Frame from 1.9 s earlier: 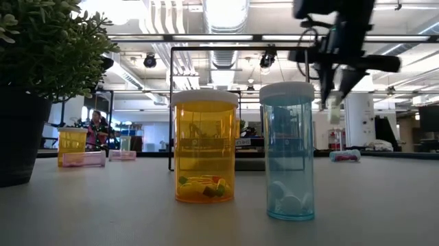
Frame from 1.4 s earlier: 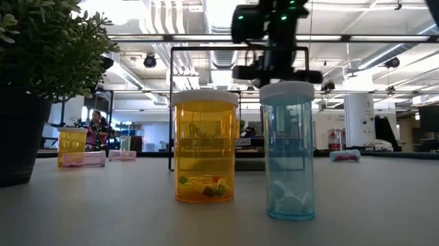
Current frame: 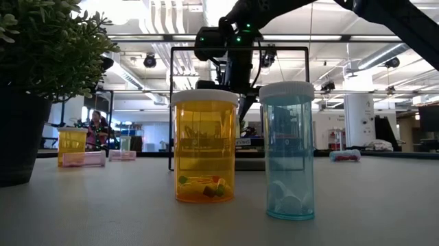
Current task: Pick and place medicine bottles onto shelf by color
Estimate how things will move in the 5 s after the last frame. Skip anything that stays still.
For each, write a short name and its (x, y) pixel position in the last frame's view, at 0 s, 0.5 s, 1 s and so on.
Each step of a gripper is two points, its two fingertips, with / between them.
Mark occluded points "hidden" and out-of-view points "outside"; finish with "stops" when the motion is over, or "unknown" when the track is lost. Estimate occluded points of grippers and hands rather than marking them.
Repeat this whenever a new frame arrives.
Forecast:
robot's left gripper: (113, 62)/(113, 62) (113, 62)/(113, 62) (113, 62)/(113, 62) (113, 62)/(113, 62) (113, 62)/(113, 62) (113, 62)/(113, 62) (113, 62)/(113, 62) (113, 62)/(113, 62) (113, 62)/(113, 62) (116, 56)/(116, 56) (114, 11)/(114, 11)
robot's right gripper: (231, 124)/(239, 125) (228, 124)/(243, 125) (241, 105)/(259, 106) (267, 98)/(282, 103) (291, 100)/(301, 109) (306, 98)/(312, 108) (313, 99)/(318, 109) stops

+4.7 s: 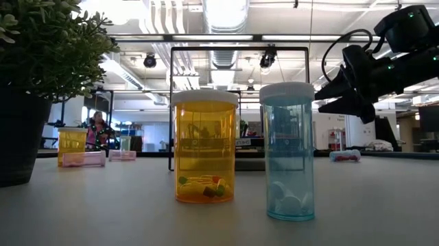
robot's left gripper: (117, 42)/(117, 42) outside (117, 11)/(117, 11) (127, 29)/(127, 29) (134, 38)/(134, 38) (149, 49)/(149, 49) (148, 84)/(148, 84) (140, 105)/(140, 105) (141, 113)/(141, 113) (137, 123)/(137, 123) (172, 110)/(172, 110)

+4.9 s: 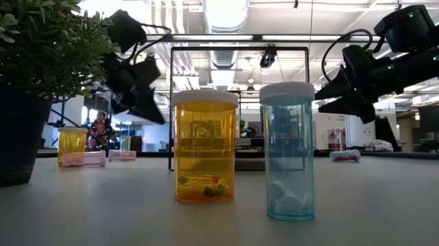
pink medicine bottle: (123, 156) (123, 156) (123, 156) (123, 156) (123, 156) (126, 154) (131, 152) (142, 141) (154, 127) (172, 106) (189, 85)
robot's left gripper: (165, 114)/(165, 114) (173, 114)/(175, 112) (144, 129)/(149, 128) (123, 131)/(129, 132) (115, 141)/(121, 143) (117, 151)/(122, 154) (122, 149)/(125, 150) (133, 138)/(137, 137) (145, 125)/(149, 123) (166, 101)/(169, 98) (184, 82)/(187, 78)
robot's right gripper: (313, 99)/(318, 110) (313, 99)/(318, 110) (313, 99)/(318, 110) (313, 99)/(318, 110) (313, 99)/(318, 110) (313, 99)/(318, 110) (313, 99)/(318, 110) (313, 99)/(318, 110) (313, 99)/(318, 110) (313, 99)/(318, 110) (309, 86)/(313, 98)

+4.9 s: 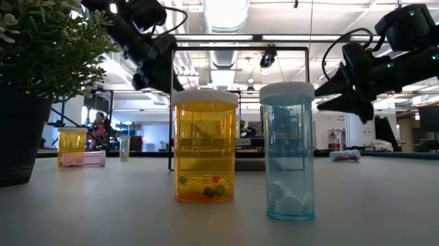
pink medicine bottle: (187, 87) (195, 74) (202, 61) (204, 60) (207, 61) (207, 61) (213, 58) (227, 51) (256, 40) (262, 46) (262, 48)
robot's left gripper: (179, 87)/(182, 84) (191, 73)/(193, 68) (197, 60)/(197, 54) (201, 54)/(200, 49) (203, 61)/(202, 57) (202, 61)/(202, 57) (203, 60)/(202, 55) (211, 48)/(213, 43) (226, 61)/(229, 58) (246, 54)/(250, 55) (249, 36)/(253, 38)
robot's right gripper: (312, 96)/(317, 107) (299, 49)/(299, 63) (273, 64)/(274, 68) (235, 55)/(233, 57) (204, 50)/(203, 54) (205, 56)/(204, 59) (206, 55)/(205, 57) (228, 46)/(227, 48) (259, 35)/(258, 38) (262, 42)/(262, 48) (261, 43)/(261, 49)

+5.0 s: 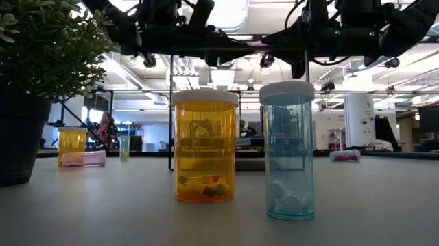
pink medicine bottle: (262, 48) (263, 45) (264, 42) (265, 41) (266, 41) (259, 52) (247, 71) (212, 75) (205, 92) (200, 116) (201, 125)
robot's left gripper: (249, 36)/(253, 38) (250, 32)/(255, 34) (251, 32)/(254, 33) (254, 26)/(256, 26) (254, 25)/(256, 26) (254, 26)/(256, 27) (240, 57)/(243, 59) (206, 63)/(209, 62) (200, 87)/(203, 85) (201, 101)/(204, 100) (199, 112)/(202, 111)
robot's right gripper: (261, 43)/(261, 49) (261, 41)/(261, 47) (261, 38)/(261, 44) (262, 37)/(261, 42) (262, 36)/(261, 42) (264, 37)/(263, 50) (288, 29)/(288, 40) (293, 46)/(294, 55) stops

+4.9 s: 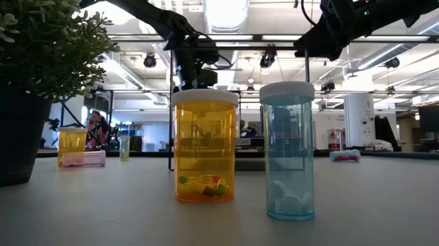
pink medicine bottle: (200, 125) (202, 125) (176, 128) (155, 140) (154, 148) stops
robot's left gripper: (198, 111)/(201, 110) (198, 113)/(202, 112) (175, 114)/(179, 113) (153, 130)/(157, 130) (151, 137)/(156, 137) (155, 133)/(163, 132) (164, 120)/(167, 118) (158, 118)/(157, 121) (156, 127)/(157, 129) (154, 136)/(156, 138) (155, 137)/(156, 138)

